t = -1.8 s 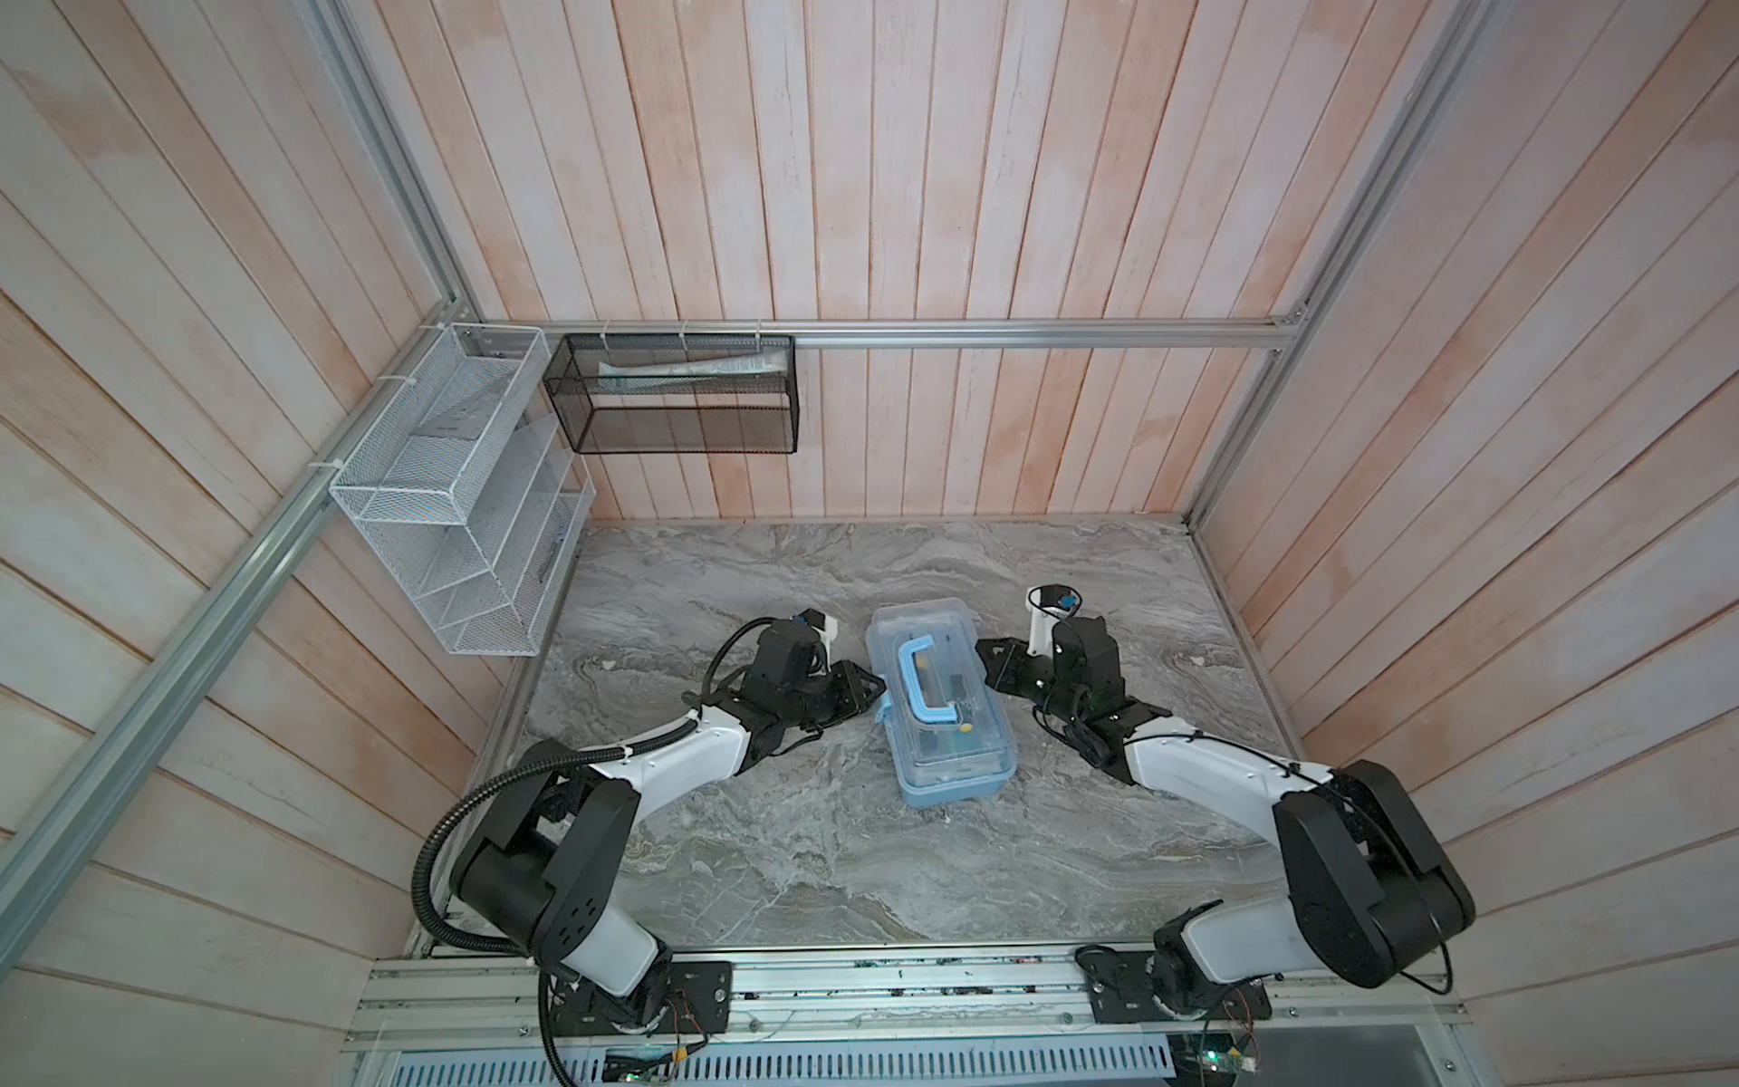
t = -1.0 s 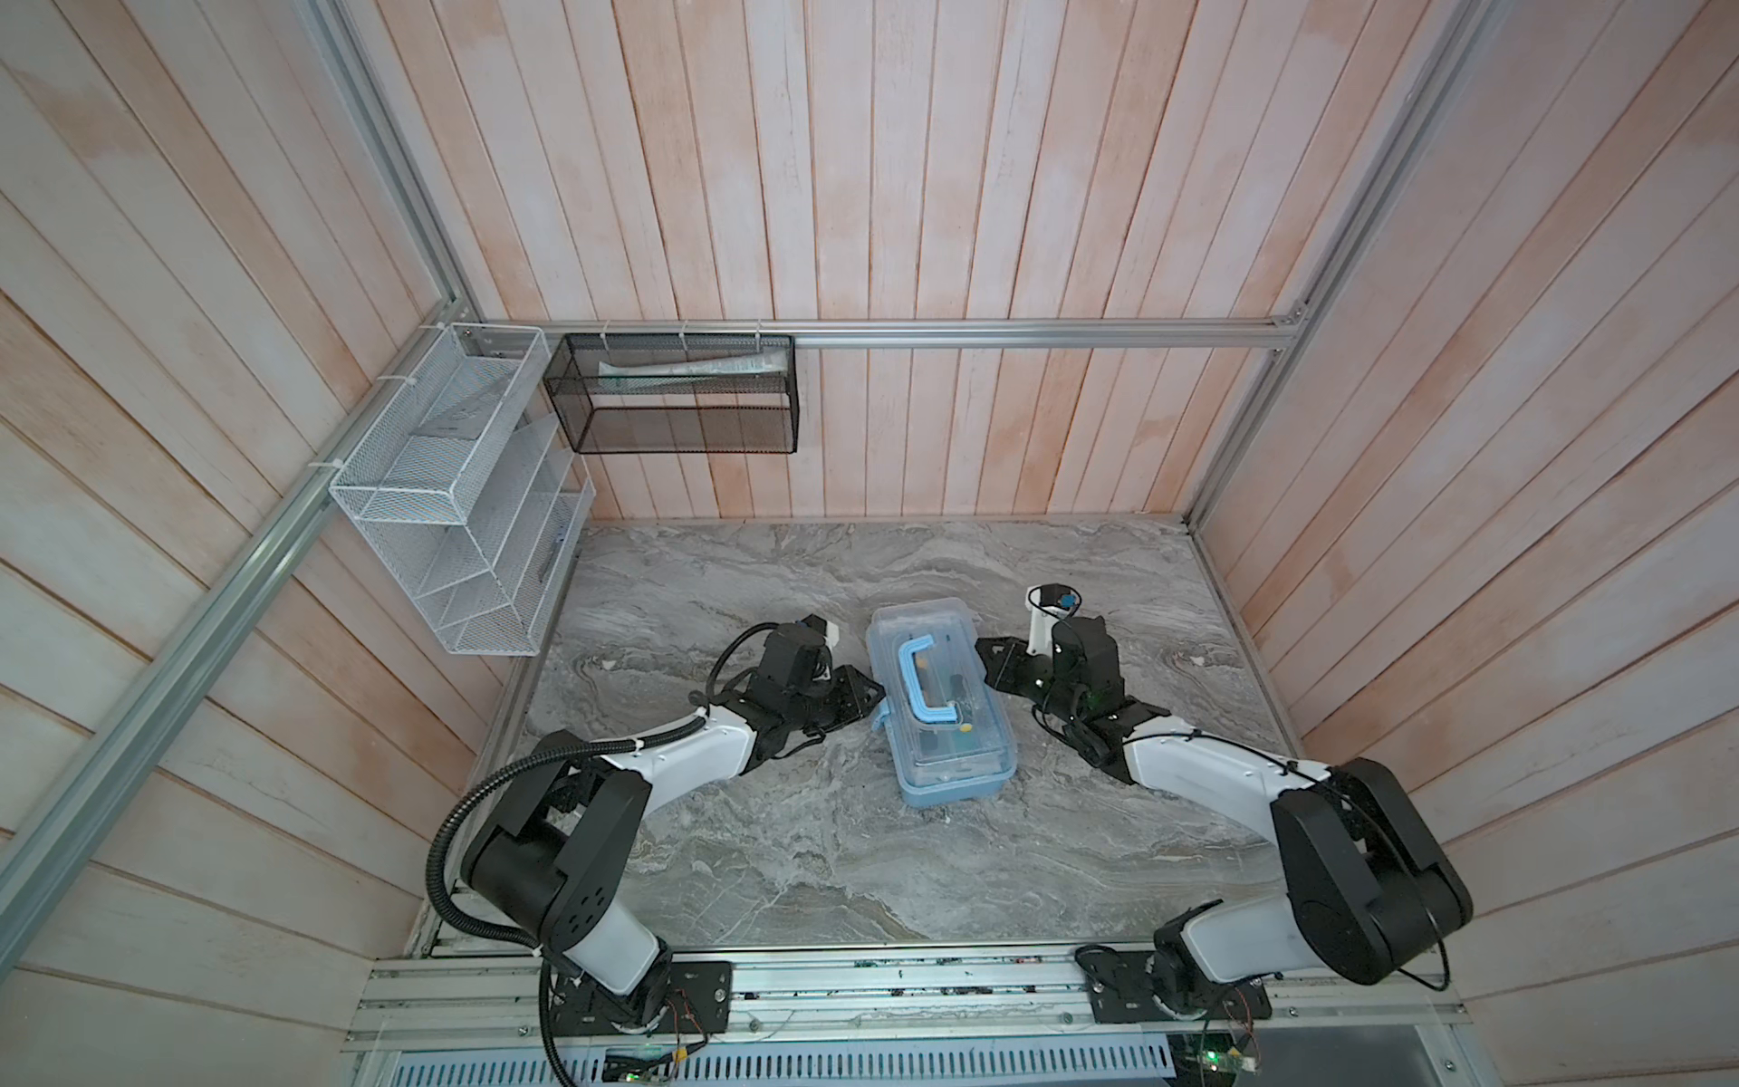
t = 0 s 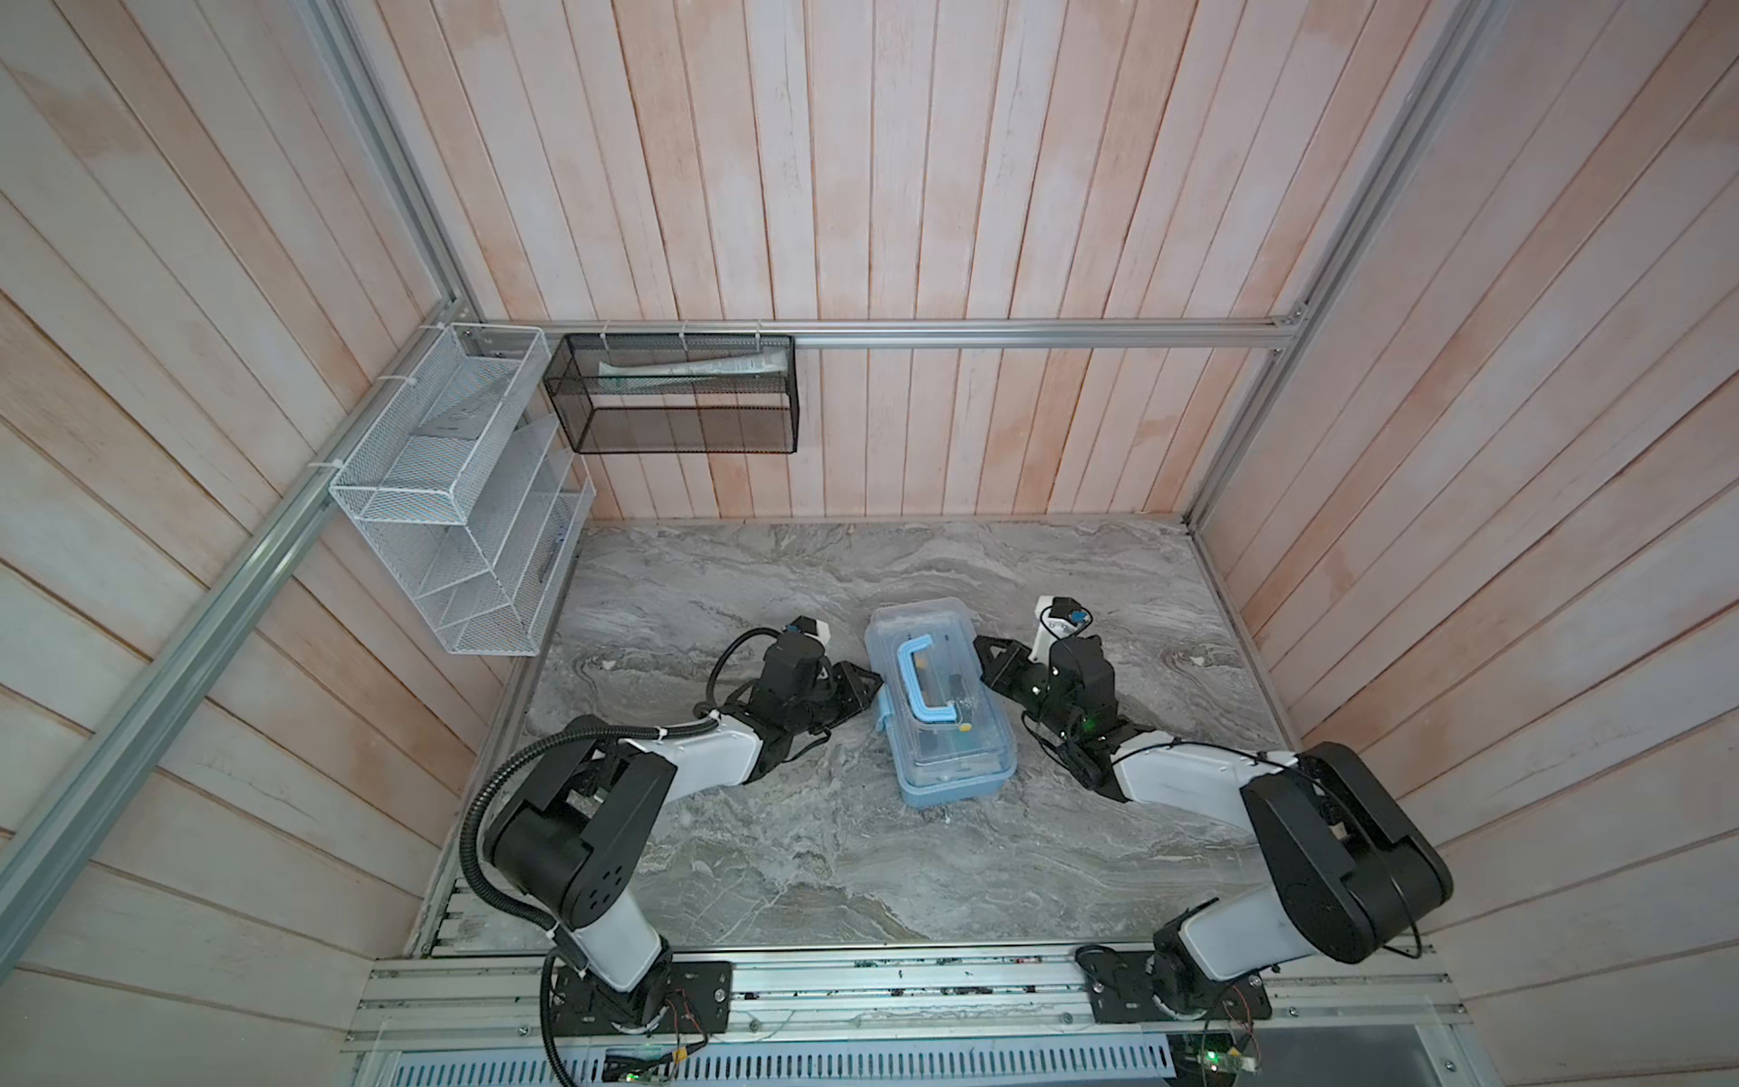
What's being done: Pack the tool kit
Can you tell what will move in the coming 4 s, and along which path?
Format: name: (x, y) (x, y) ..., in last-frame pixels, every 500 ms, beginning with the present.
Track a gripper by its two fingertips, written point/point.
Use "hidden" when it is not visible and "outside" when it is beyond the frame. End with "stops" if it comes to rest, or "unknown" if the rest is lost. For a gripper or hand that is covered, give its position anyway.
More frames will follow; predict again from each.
clear blue plastic toolbox: (940, 704) (928, 710) (921, 712) (897, 726) stops
robot's left gripper: (872, 690)/(884, 683) (869, 685)/(879, 675) (858, 690)/(865, 679) (836, 666)/(856, 650) (759, 614)/(815, 592) (626, 659)/(695, 643) (616, 670)/(681, 656) stops
robot's right gripper: (973, 647)/(977, 649) (979, 666)/(980, 670) (967, 668)/(966, 671) (951, 698)/(953, 705) (1013, 614)/(1046, 643) (1039, 624)/(1098, 639) (1103, 630)/(1173, 646) (1128, 663)/(1197, 679) (1123, 656)/(1190, 670)

